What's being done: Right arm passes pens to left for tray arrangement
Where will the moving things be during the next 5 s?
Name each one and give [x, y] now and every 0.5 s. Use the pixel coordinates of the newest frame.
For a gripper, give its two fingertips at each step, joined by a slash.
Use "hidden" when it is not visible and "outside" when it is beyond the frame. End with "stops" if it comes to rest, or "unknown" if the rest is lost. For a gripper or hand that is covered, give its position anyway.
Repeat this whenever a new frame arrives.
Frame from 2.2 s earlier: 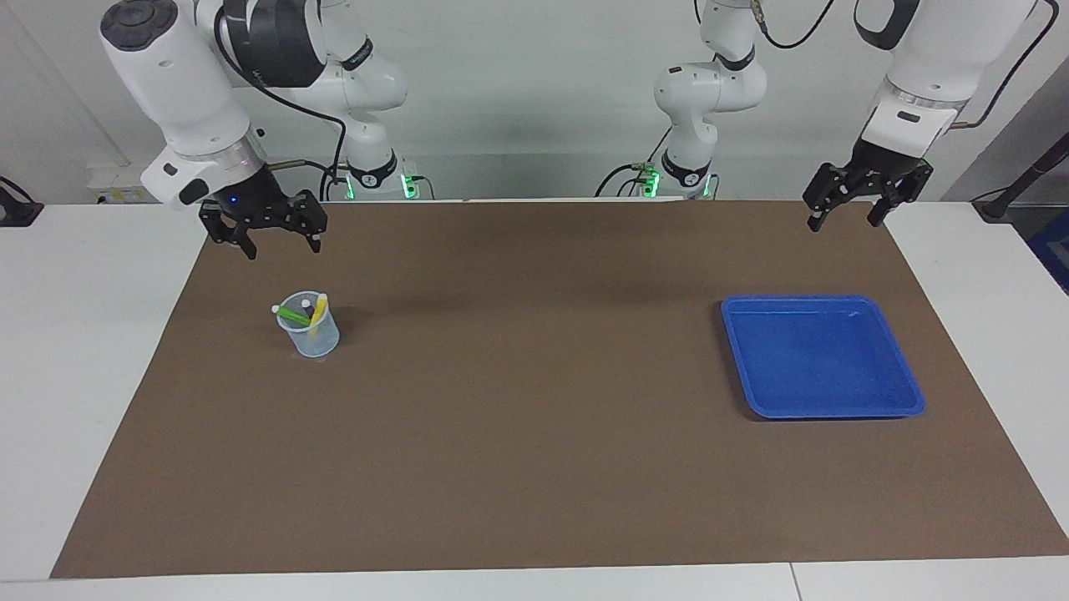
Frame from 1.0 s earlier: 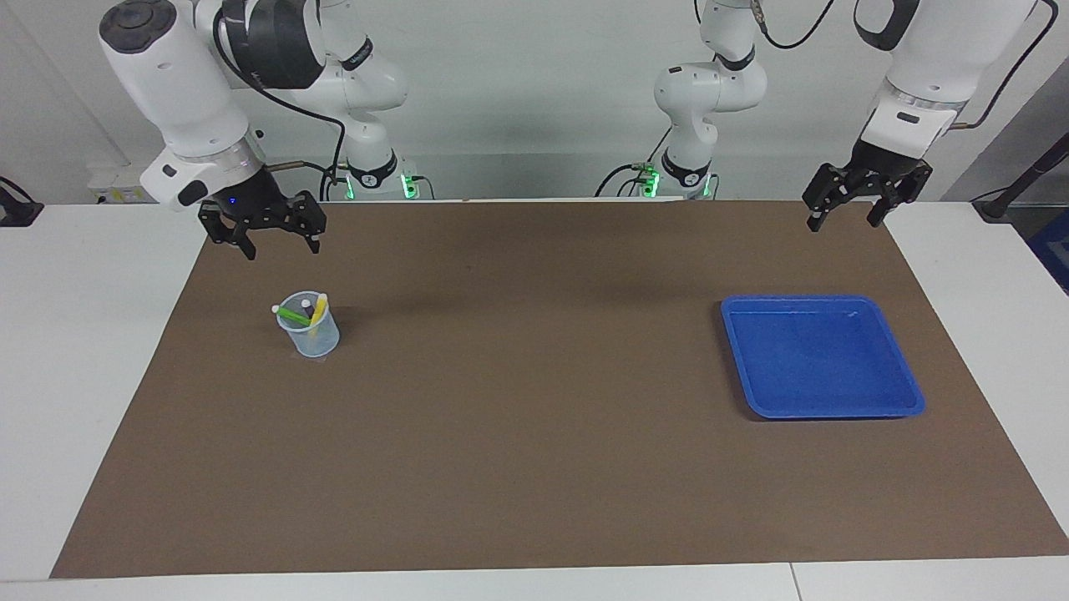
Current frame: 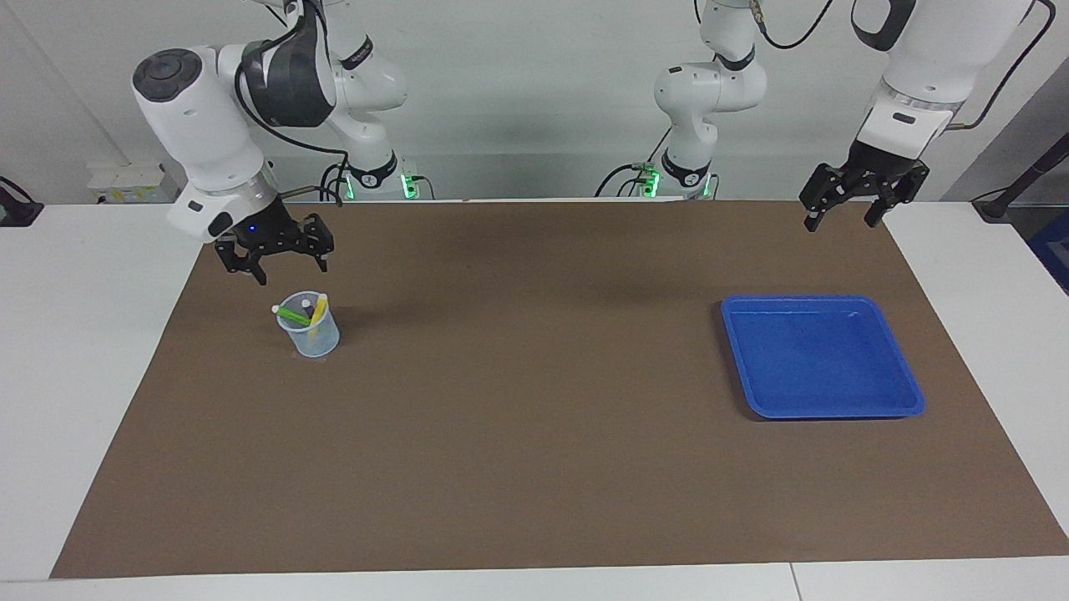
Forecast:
purple pen: [312, 326] [312, 326] [312, 326] [312, 326] [312, 326] [312, 326] [312, 326] [312, 324] [306, 312] [327, 287] [410, 267]
robot's left gripper: [809, 229]/[864, 224] [787, 228]/[839, 225] [708, 236]/[745, 232] [667, 219]/[696, 216] [660, 217]/[683, 208] [656, 220]/[671, 206] [654, 229]/[659, 213] [630, 234]/[634, 217] stops
robot's right gripper: [265, 299]/[310, 287] [289, 309]/[307, 304] [300, 313]/[317, 309] [301, 313]/[322, 308] [303, 313]/[321, 308] [301, 313]/[317, 308] [302, 312]/[318, 308] [302, 311]/[312, 308] [292, 303]/[301, 299] [303, 275]/[313, 271] [404, 260]/[413, 257]

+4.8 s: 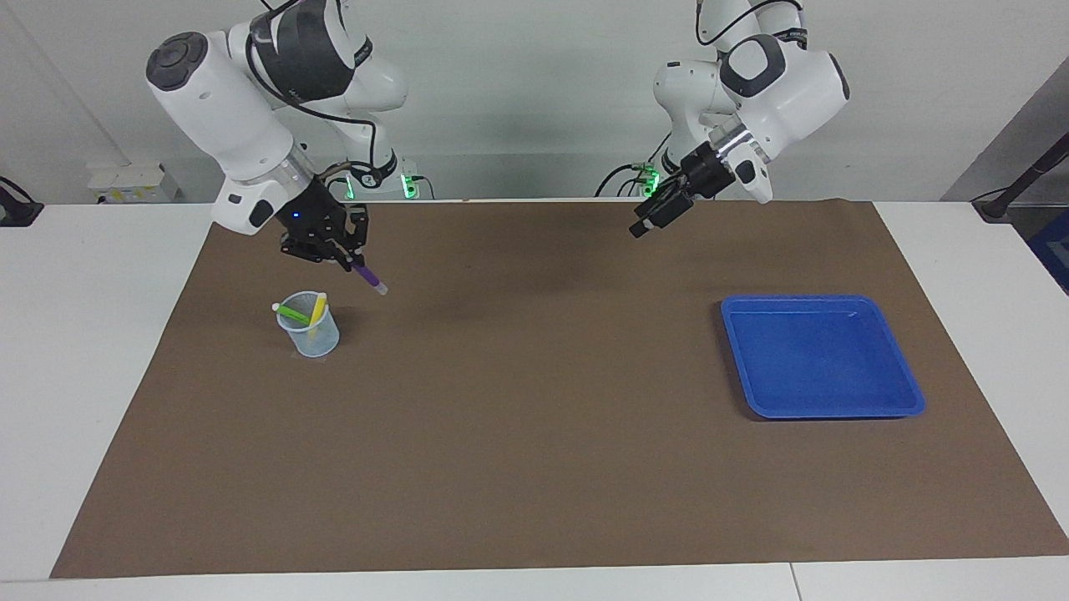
purple pen: [364, 270] [485, 261] [565, 249] [580, 247] [581, 248] [582, 250] [583, 250] [583, 250] [593, 249] [621, 249] [726, 261]
robot's left gripper: [634, 233]/[637, 215] [632, 241]/[628, 220] [630, 268]/[610, 242] [618, 271]/[594, 245] [599, 267]/[577, 242] [587, 267]/[573, 250] [579, 262]/[574, 257] [580, 262]/[575, 257] [582, 260]/[583, 256] [639, 259]/[646, 257] [723, 266]/[732, 266]
robot's right gripper: [365, 265]/[375, 261] [470, 254]/[479, 253] [548, 240]/[554, 240] [560, 238]/[566, 239] [560, 238]/[566, 239] [559, 239]/[565, 239] [558, 240]/[564, 241] [547, 238]/[568, 241] [467, 253]/[507, 249] [377, 263]/[427, 248] [321, 279]/[367, 257]

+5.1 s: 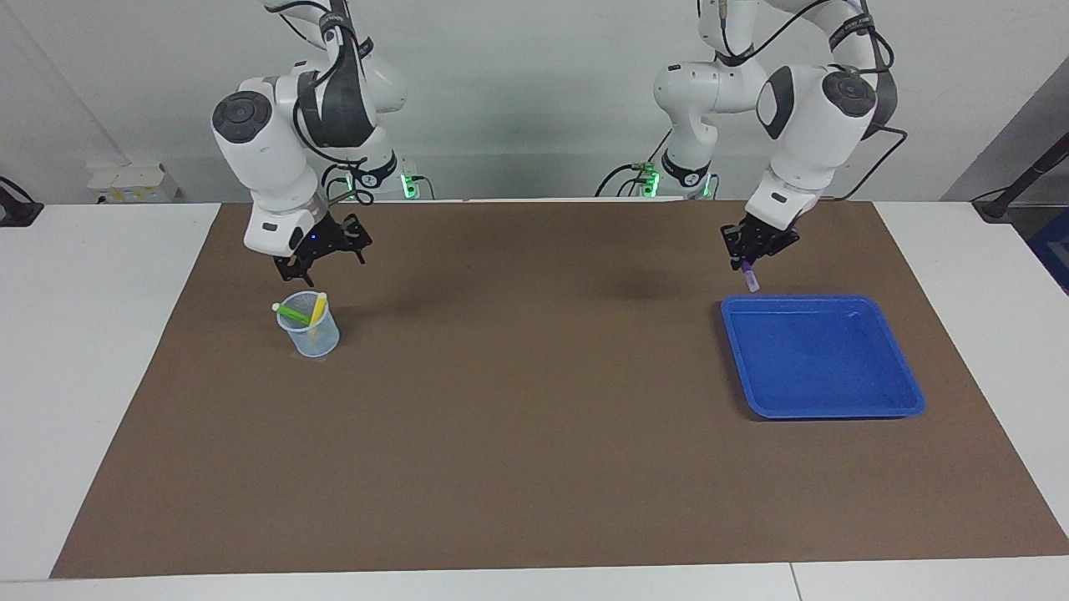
purple pen: [747, 264] [775, 291] [780, 324] [778, 348] [778, 354] stops
yellow pen: [316, 322] [316, 322] [316, 322] [316, 322] [316, 322] [316, 319] [316, 319] [311, 311] [301, 304] [387, 258] [475, 255]
robot's left gripper: [734, 267]/[743, 267] [764, 297]/[773, 297] [771, 329]/[780, 328] [768, 356]/[776, 355] [770, 361]/[779, 360] [767, 362]/[786, 361] [769, 364]/[787, 363] [778, 352]/[802, 351] [769, 326]/[800, 320] [746, 318]/[776, 301] [727, 299]/[735, 270]
robot's right gripper: [314, 283]/[361, 262] [309, 293]/[343, 281] [312, 301]/[342, 293] [311, 306]/[337, 299] [310, 307]/[331, 302] [313, 306]/[326, 302] [309, 305]/[320, 302] [296, 296]/[306, 292] [278, 258]/[289, 253] [381, 238]/[391, 232] [500, 234]/[509, 230]

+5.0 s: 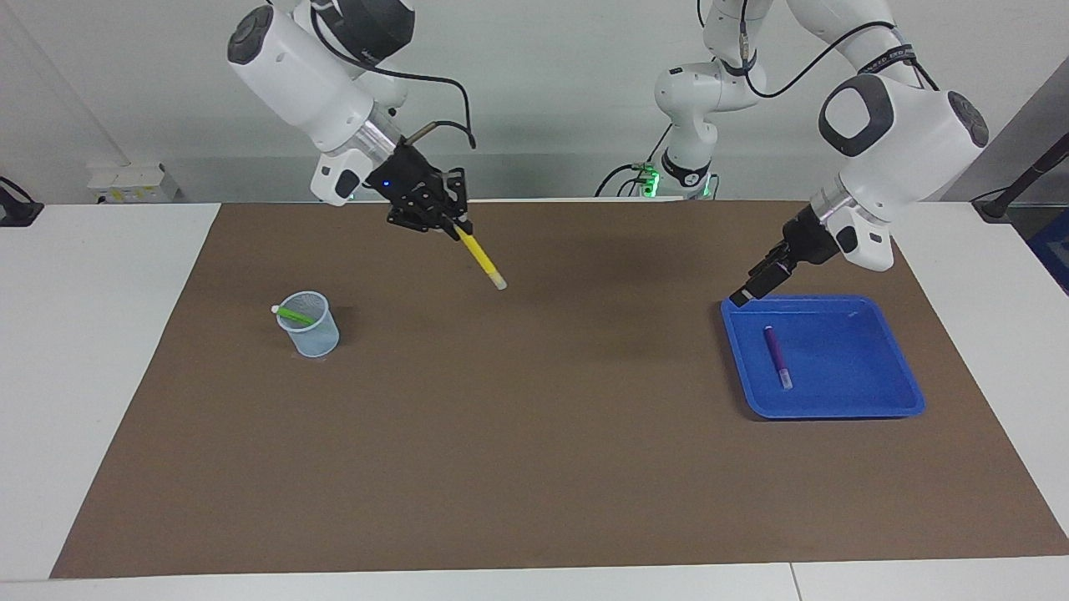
yellow pen: [478, 255] [574, 255] [625, 251] [627, 252] [626, 253] [626, 253] [625, 249] [637, 250] [703, 257] [779, 266] [819, 289]
robot's left gripper: [725, 299]/[733, 270] [682, 285]/[681, 249] [638, 286]/[635, 248] [621, 277]/[621, 244] [619, 268]/[619, 249] [621, 260]/[622, 251] [621, 257]/[622, 250] [632, 259]/[633, 253] [696, 255]/[704, 254] [773, 259]/[783, 261] [815, 281]/[825, 282]
robot's right gripper: [503, 234]/[512, 230] [583, 234]/[592, 230] [612, 230]/[620, 226] [611, 231]/[619, 227] [610, 232]/[618, 228] [609, 233]/[617, 229] [607, 235]/[615, 231] [572, 242]/[609, 229] [453, 249]/[499, 229] [326, 271]/[371, 241] [277, 294]/[308, 255]

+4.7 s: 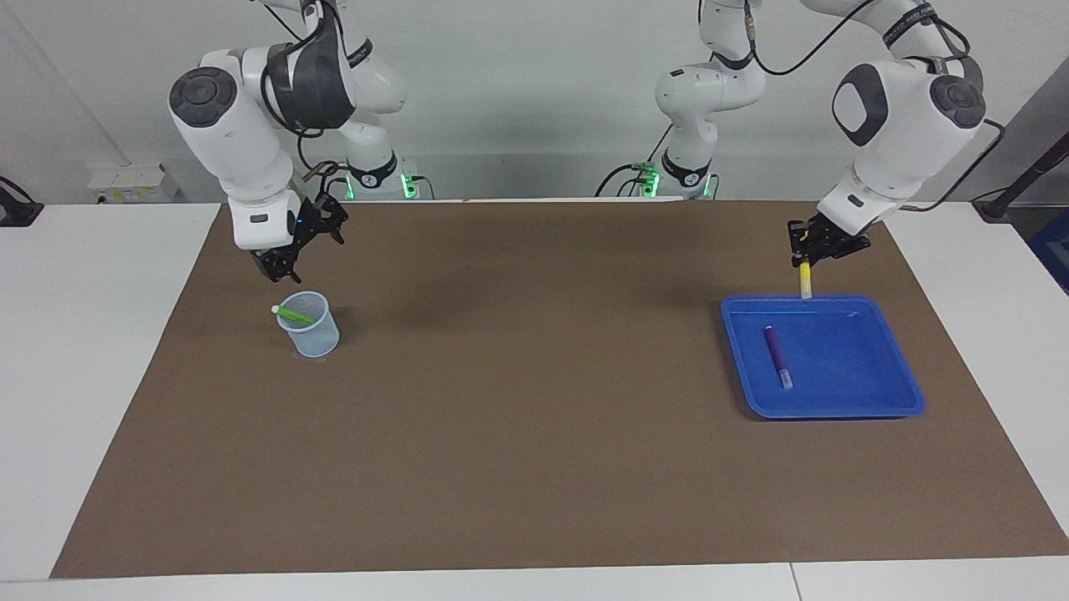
yellow pen: [805, 269] [832, 307] [830, 338] [818, 351] stops
green pen: [302, 321] [302, 321] [302, 321] [302, 321] [303, 321] [305, 321] [306, 315] [309, 306] [321, 260] [417, 244] [511, 240]
robot's left gripper: [798, 264]/[807, 265] [824, 302]/[833, 302] [824, 335]/[833, 335] [812, 351]/[820, 351] [807, 356]/[818, 356] [799, 357]/[827, 357] [817, 345]/[846, 346] [795, 328]/[819, 322] [747, 308]/[758, 291] [724, 291]/[718, 267] [672, 280]/[661, 246]
robot's right gripper: [298, 280]/[337, 244] [263, 304]/[288, 265] [274, 315]/[288, 286] [275, 314]/[285, 292] [279, 317]/[287, 300] [283, 313]/[286, 306] [280, 311]/[283, 304] [279, 281]/[283, 273] [289, 245]/[295, 237] [415, 229]/[421, 222] [502, 220]/[510, 215]

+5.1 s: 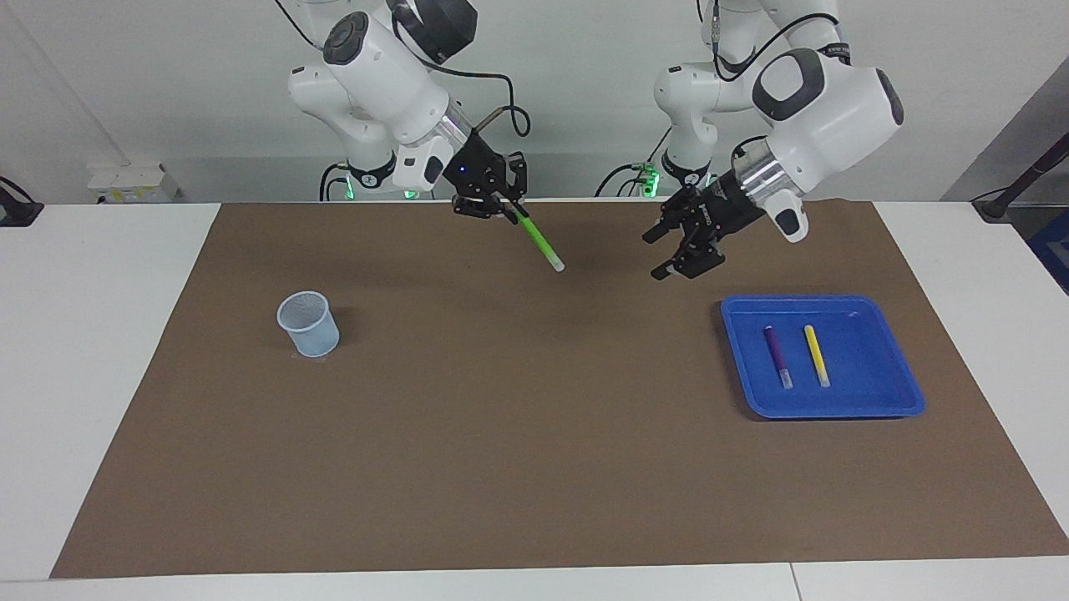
green pen: [538, 239] [588, 247] [589, 249] [590, 249] [590, 249] [590, 247] [591, 246] [638, 256] [695, 266] [790, 279] [833, 313]
robot's left gripper: [656, 276]/[647, 242] [600, 253]/[607, 230] [593, 252]/[602, 231] [588, 257]/[595, 237] [578, 254]/[584, 240] [579, 252]/[581, 247] [579, 251]/[581, 247] [615, 252]/[621, 250] [704, 263]/[713, 263] [796, 274]/[805, 274] [831, 309]/[840, 308]
robot's right gripper: [519, 220]/[527, 215] [568, 226]/[576, 221] [571, 228]/[579, 223] [571, 228]/[579, 223] [570, 228]/[579, 223] [571, 227]/[579, 223] [554, 235]/[581, 220] [444, 249]/[493, 232] [375, 257]/[427, 248] [319, 262]/[374, 254] [305, 266]/[361, 259]

